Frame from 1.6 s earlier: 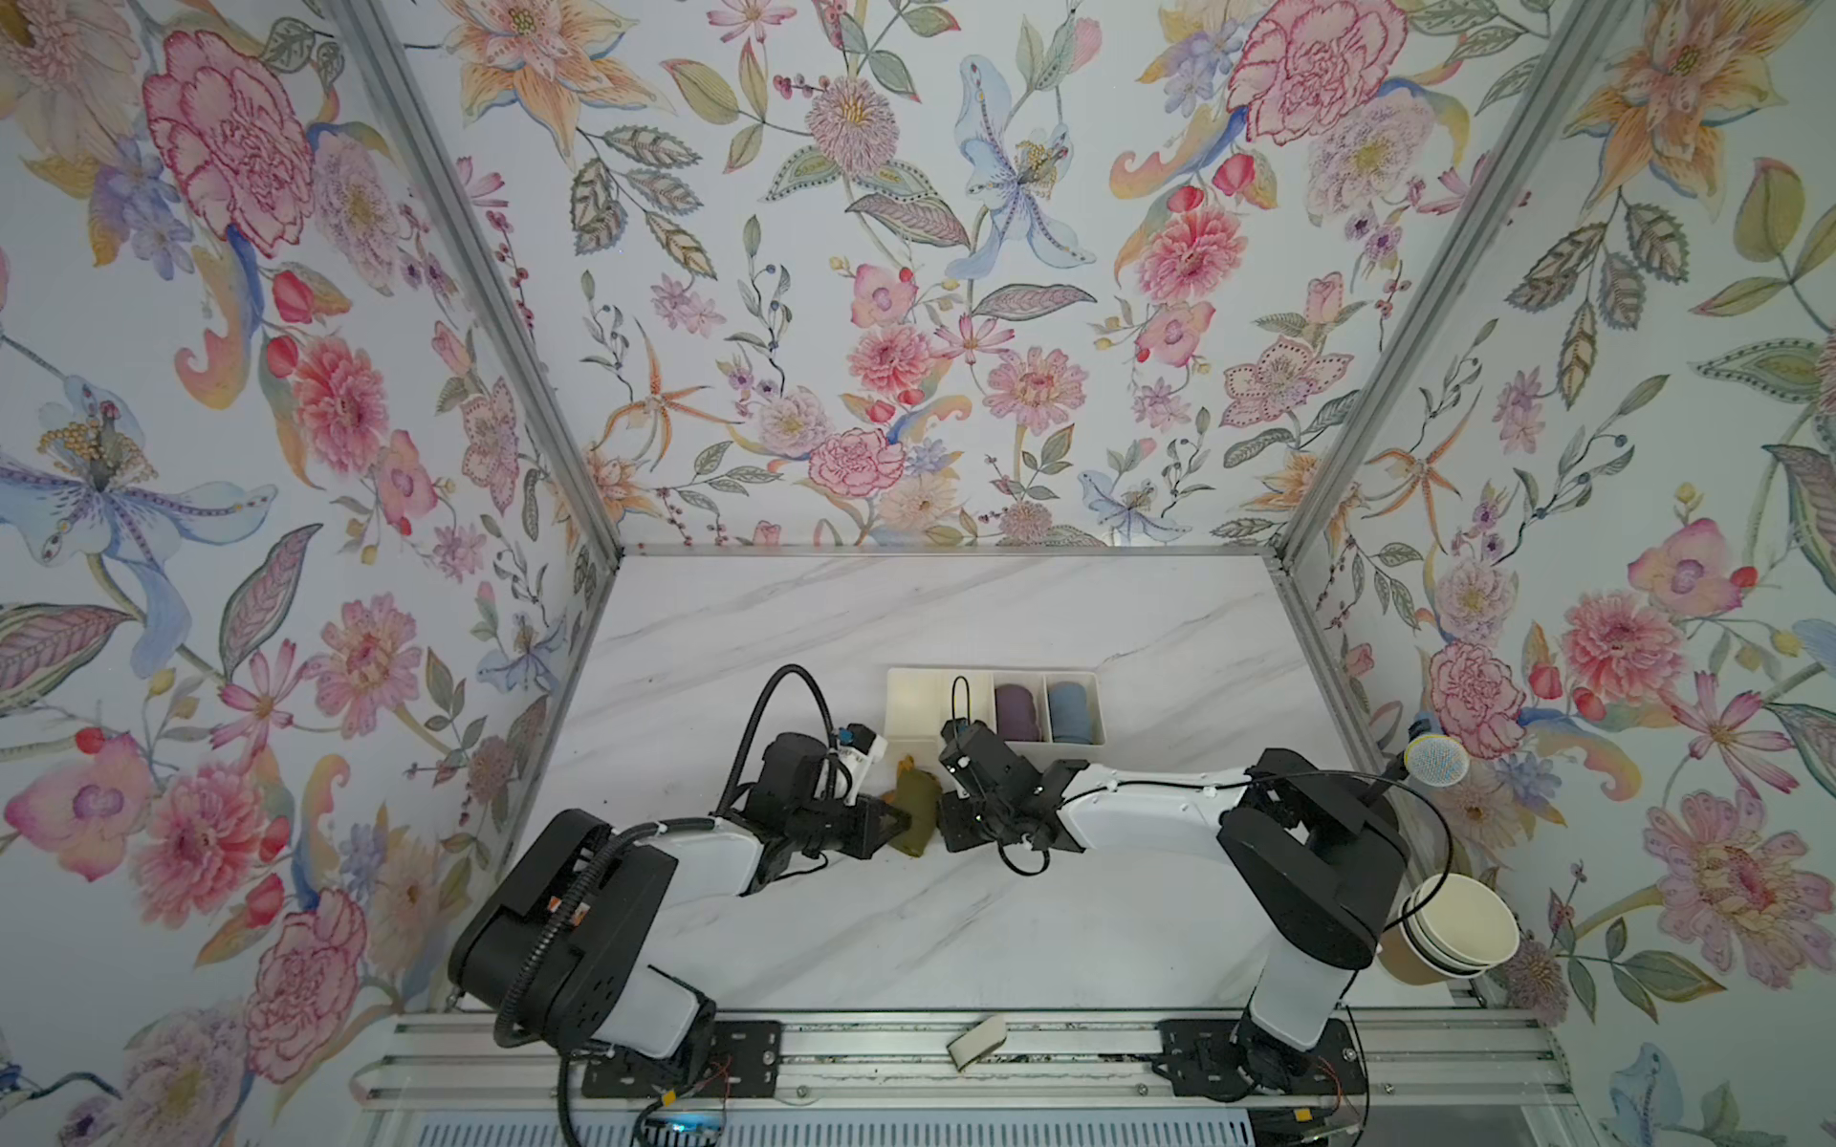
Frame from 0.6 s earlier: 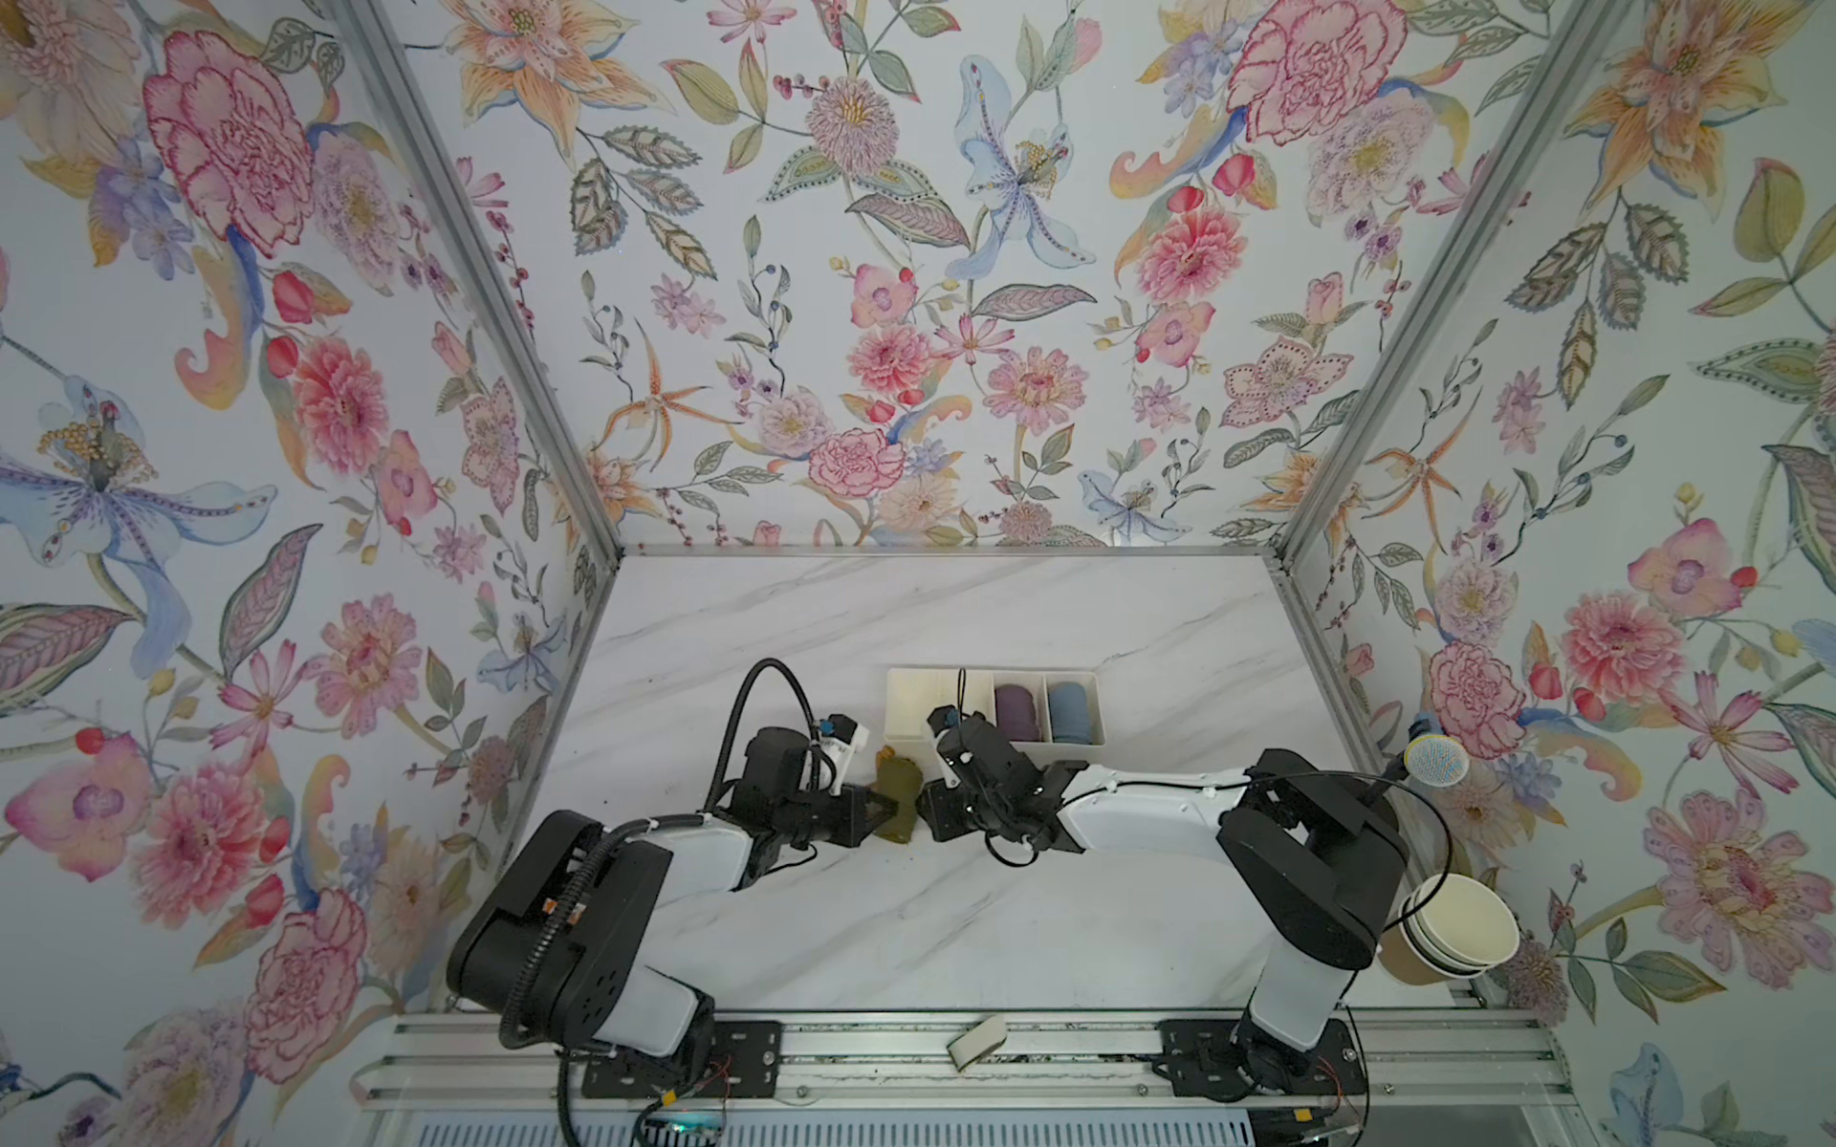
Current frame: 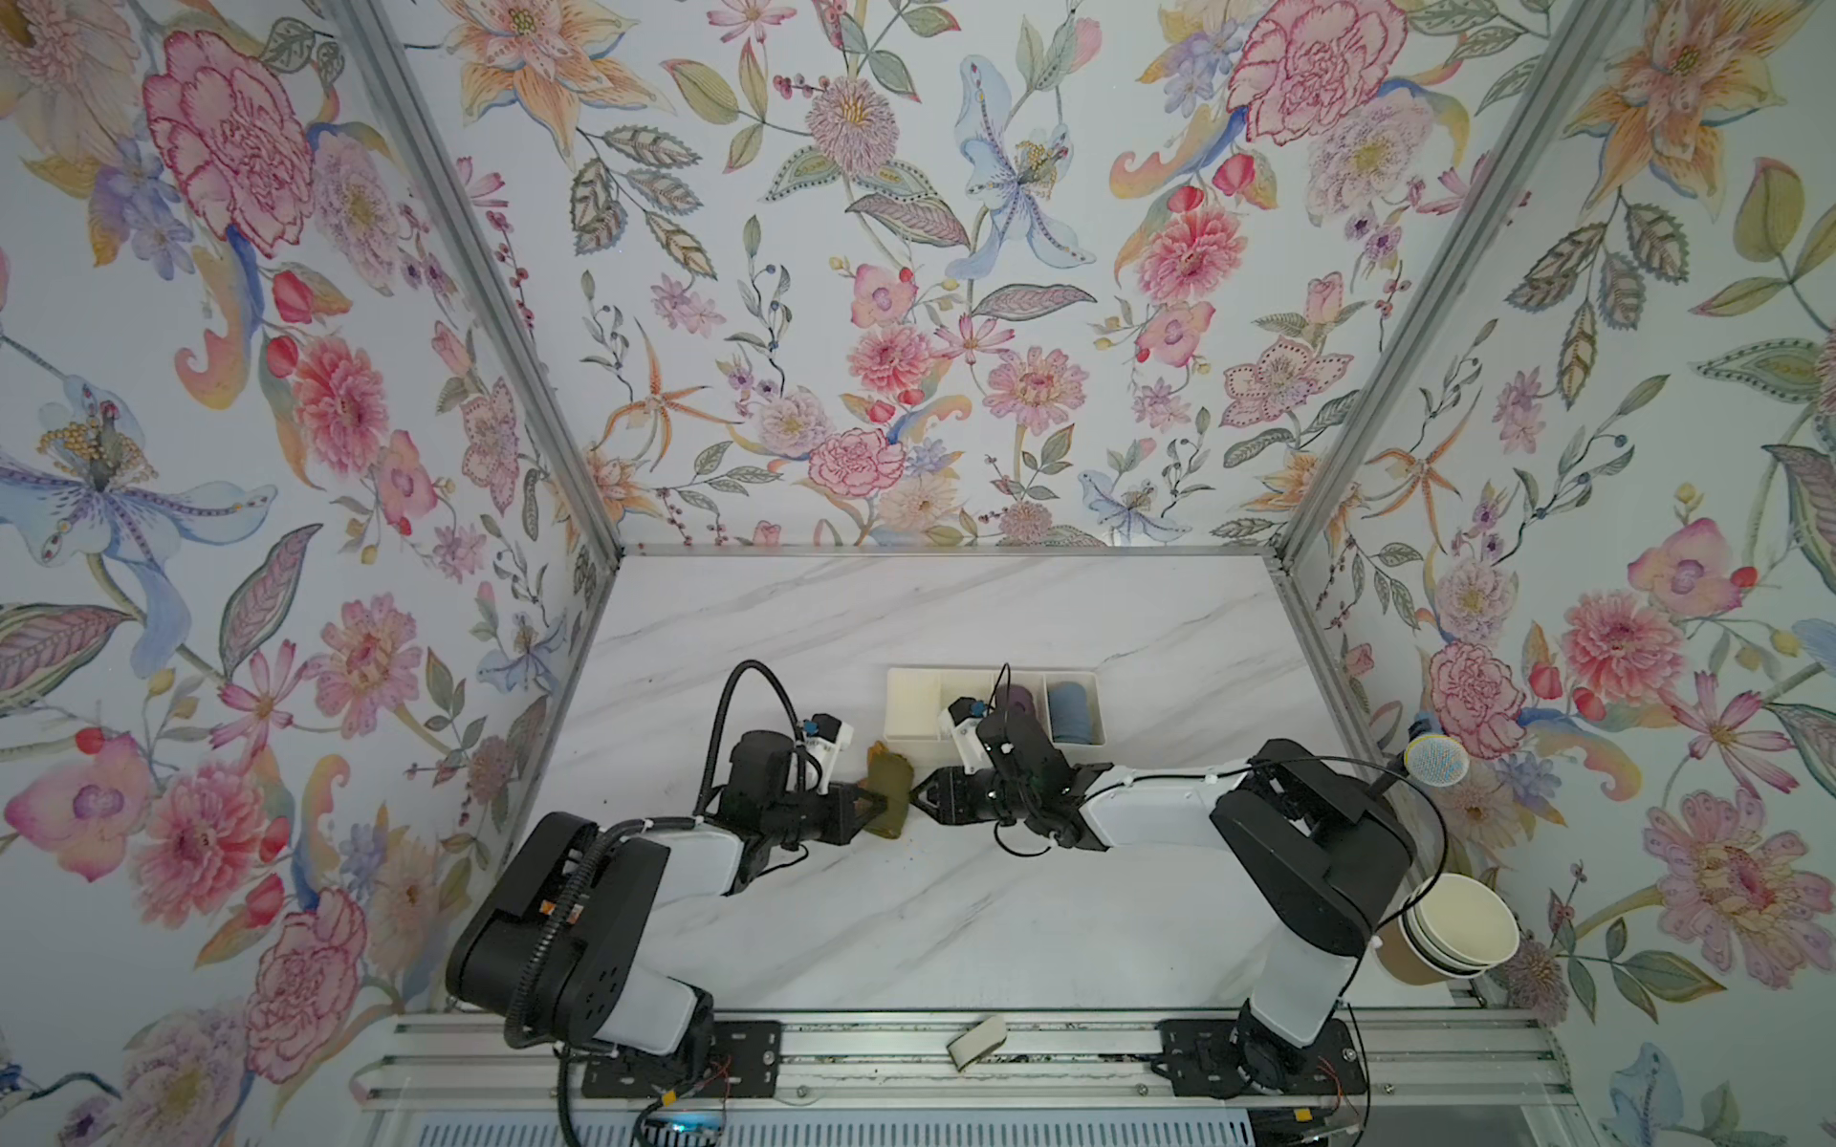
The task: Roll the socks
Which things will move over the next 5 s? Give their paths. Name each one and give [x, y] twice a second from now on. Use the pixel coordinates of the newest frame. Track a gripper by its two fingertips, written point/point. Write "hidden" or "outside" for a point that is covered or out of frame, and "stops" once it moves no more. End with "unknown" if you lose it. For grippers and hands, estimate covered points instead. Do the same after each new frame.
olive green socks: [886, 791] [883, 790] [879, 788] [875, 786] [883, 792] [896, 802] [905, 810] stops
robot's right gripper: [909, 798]/[925, 797] [898, 808]/[914, 807] [890, 803]/[905, 803] [891, 797]/[892, 797] [900, 800]/[901, 800] [915, 811]/[917, 811] [926, 819]/[928, 819] [933, 824]/[934, 823] [944, 813]/[961, 808] [953, 823]/[969, 819] [938, 822]/[954, 818]

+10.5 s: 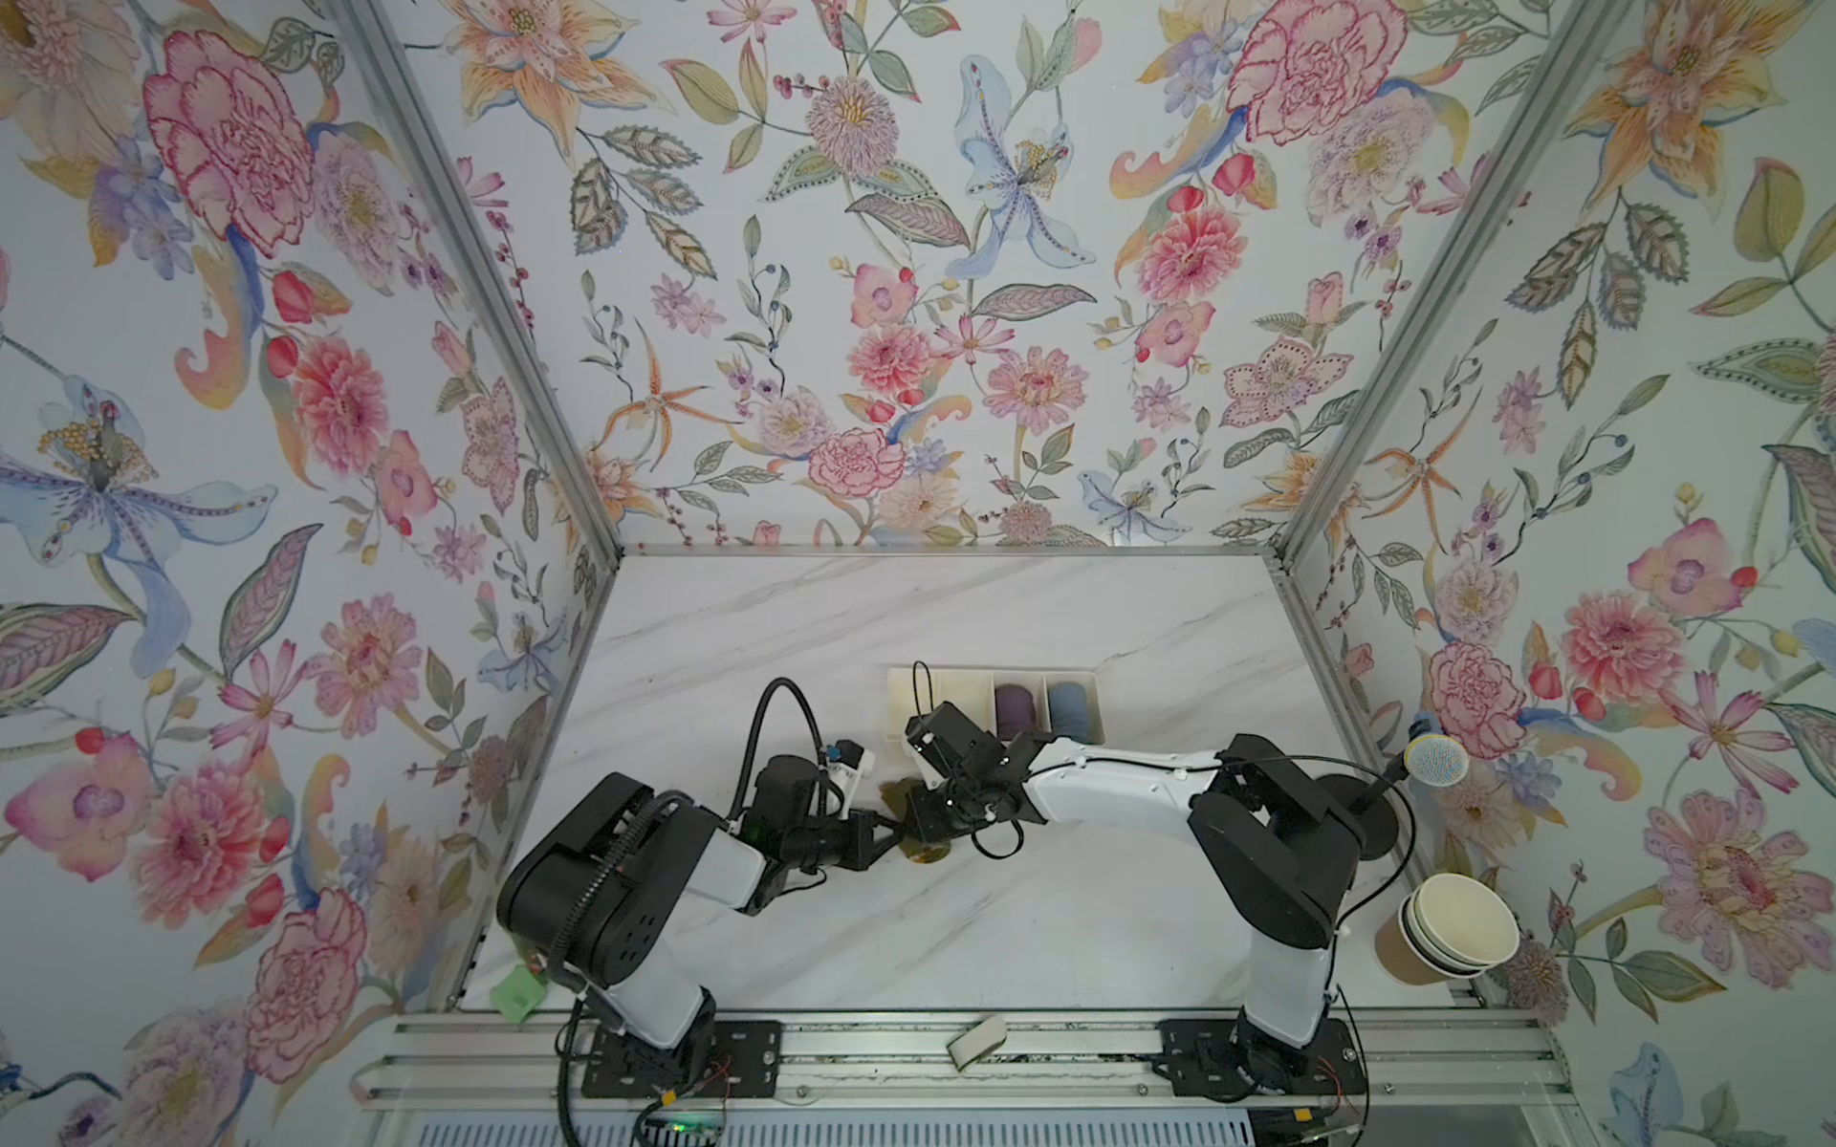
olive green socks: [918, 820] [923, 818] [926, 783] [932, 684] [957, 680] [961, 696] stops
robot's left gripper: [905, 833]/[907, 833] [884, 815]/[888, 815] [853, 769]/[863, 771] [842, 749]/[852, 750] stops
robot's right gripper: [906, 830]/[923, 825] [908, 837]/[923, 831] [926, 800]/[941, 794] [931, 691]/[948, 686] [947, 688]/[963, 685] [954, 705]/[969, 703] [959, 715]/[974, 713] [965, 720]/[980, 718] [971, 724]/[986, 721] [962, 721]/[978, 719] [951, 721]/[981, 715]

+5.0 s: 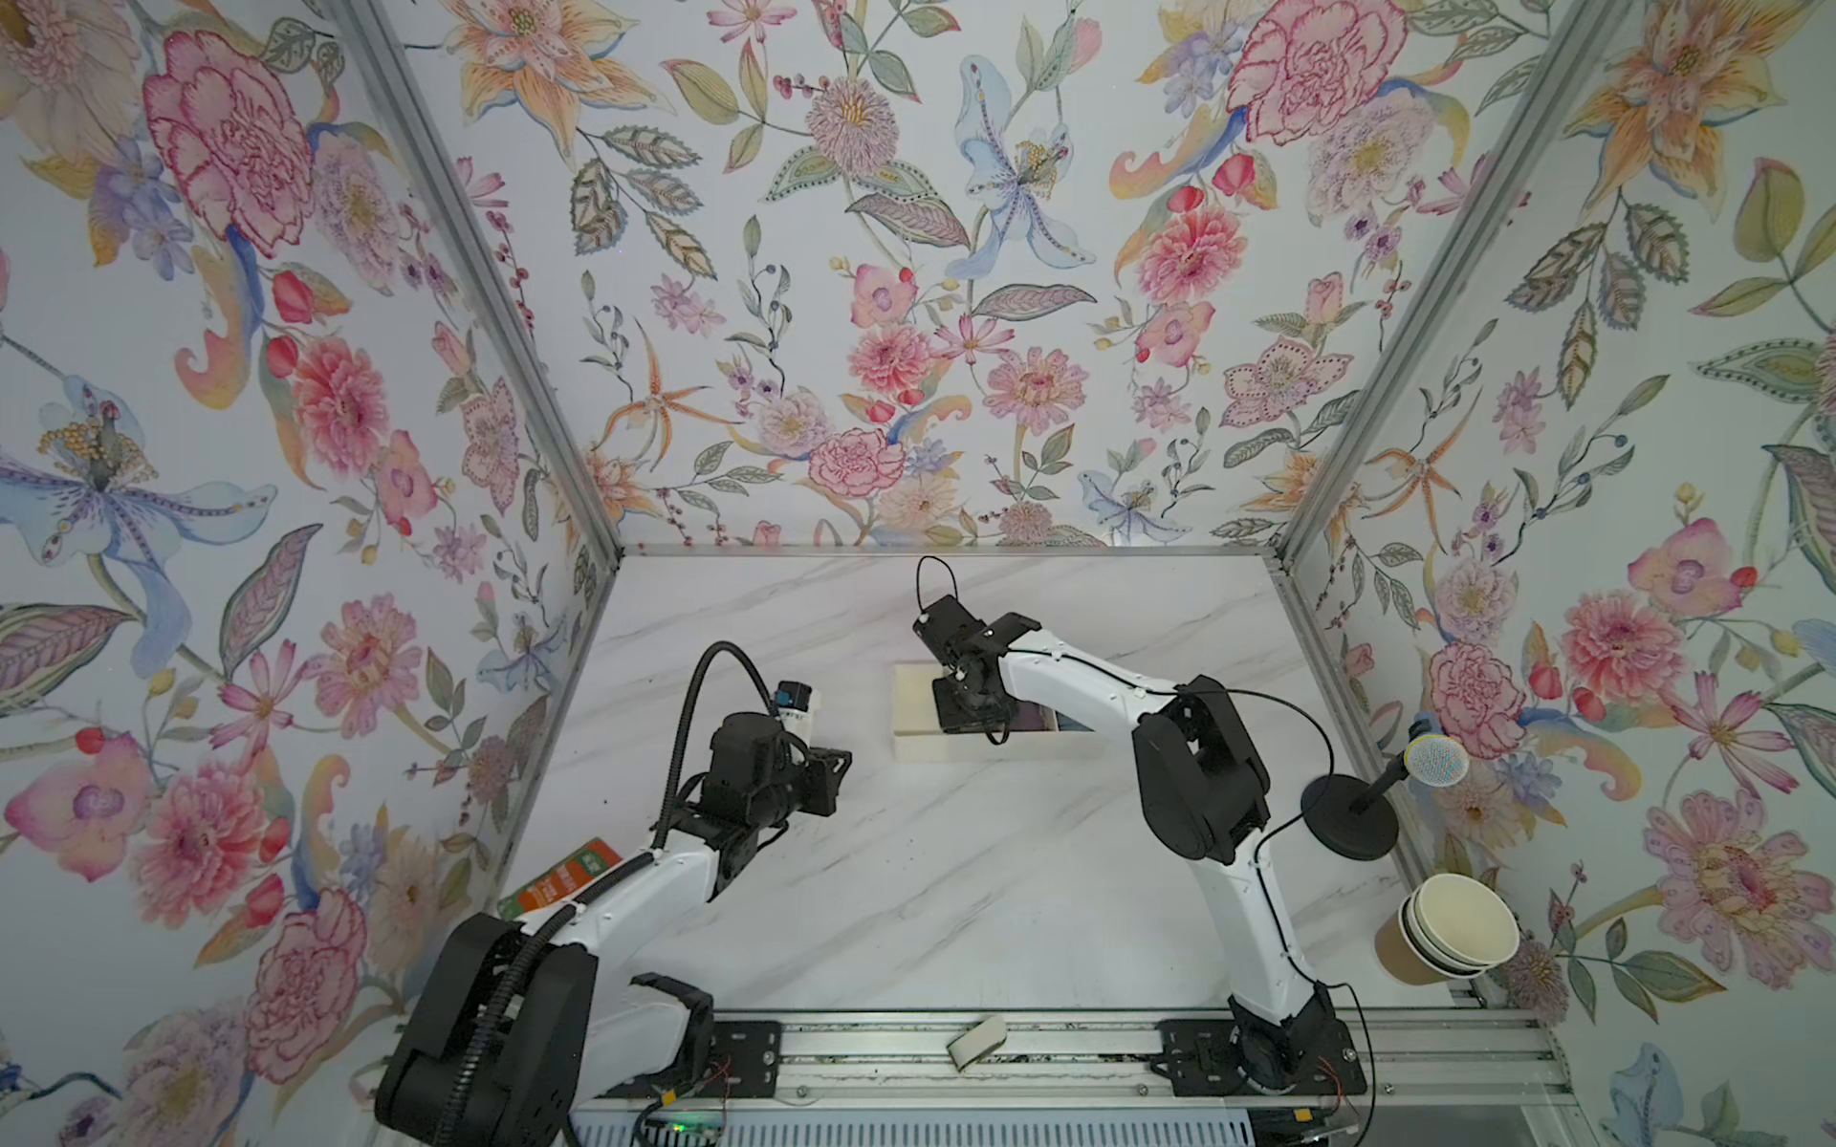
robot's left gripper: [837, 755]/[850, 757] [834, 752]/[847, 754] [827, 753]/[840, 755] [811, 747]/[832, 749] [726, 715]/[800, 714] [643, 713]/[721, 698] [651, 706]/[729, 697] [648, 716]/[728, 708] [659, 714]/[735, 711] [664, 710]/[740, 710] [671, 704]/[747, 705]
robot's right gripper: [950, 720]/[981, 715] [946, 710]/[983, 702] [952, 686]/[991, 679] [1078, 679]/[1131, 681] [1185, 706]/[1243, 722] [1214, 725]/[1272, 743] [1226, 720]/[1284, 739] [1233, 709]/[1290, 728] [1220, 700]/[1276, 717] [1175, 710]/[1243, 715] [1178, 706]/[1249, 712]

